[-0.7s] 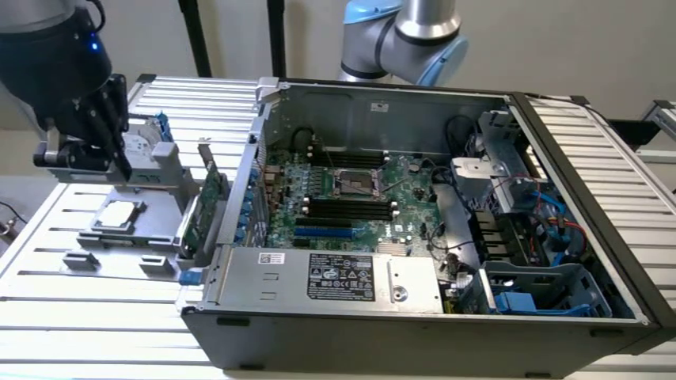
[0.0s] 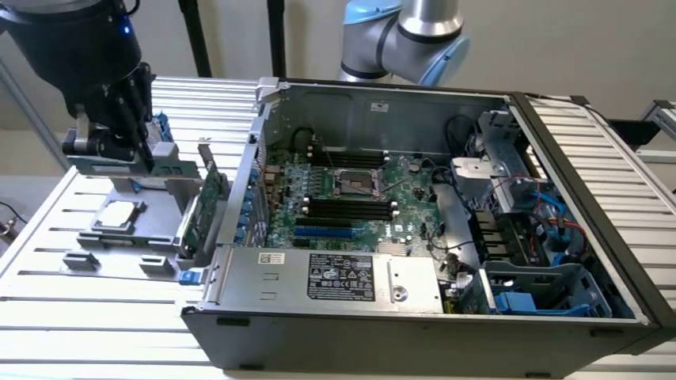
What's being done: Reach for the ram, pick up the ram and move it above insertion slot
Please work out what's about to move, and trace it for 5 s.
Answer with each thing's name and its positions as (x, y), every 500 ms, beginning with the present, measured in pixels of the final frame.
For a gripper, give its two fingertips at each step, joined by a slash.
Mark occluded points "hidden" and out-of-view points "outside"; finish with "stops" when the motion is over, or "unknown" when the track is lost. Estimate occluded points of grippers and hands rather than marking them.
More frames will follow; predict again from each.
green RAM stick: (133, 168) (152, 163) (171, 160) (191, 158) (213, 157) (234, 157) (256, 157) (278, 158) (293, 153) (305, 145) (312, 134)
gripper: (149, 167)/(148, 169) (167, 162)/(166, 164) (186, 159)/(185, 161) (206, 157)/(205, 160) (228, 156)/(227, 159) (249, 157)/(249, 159) (271, 157)/(270, 159) (292, 157)/(292, 160) (310, 154)/(310, 157) (319, 145)/(319, 148) (324, 135)/(324, 137)

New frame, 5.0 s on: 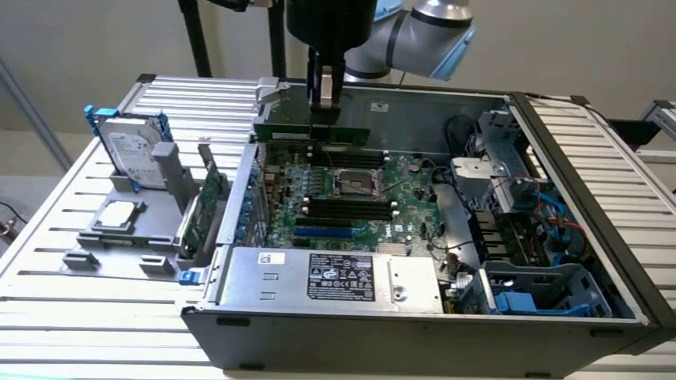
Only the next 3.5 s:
green RAM stick: (312, 134) (319, 127) (330, 123) (343, 122) (356, 125) (362, 127) stops
gripper: (324, 135)/(324, 137) (330, 126)/(330, 128) (340, 122)/(340, 124) (353, 122)/(353, 124) (366, 124)/(366, 126) (373, 127)/(374, 129) stops

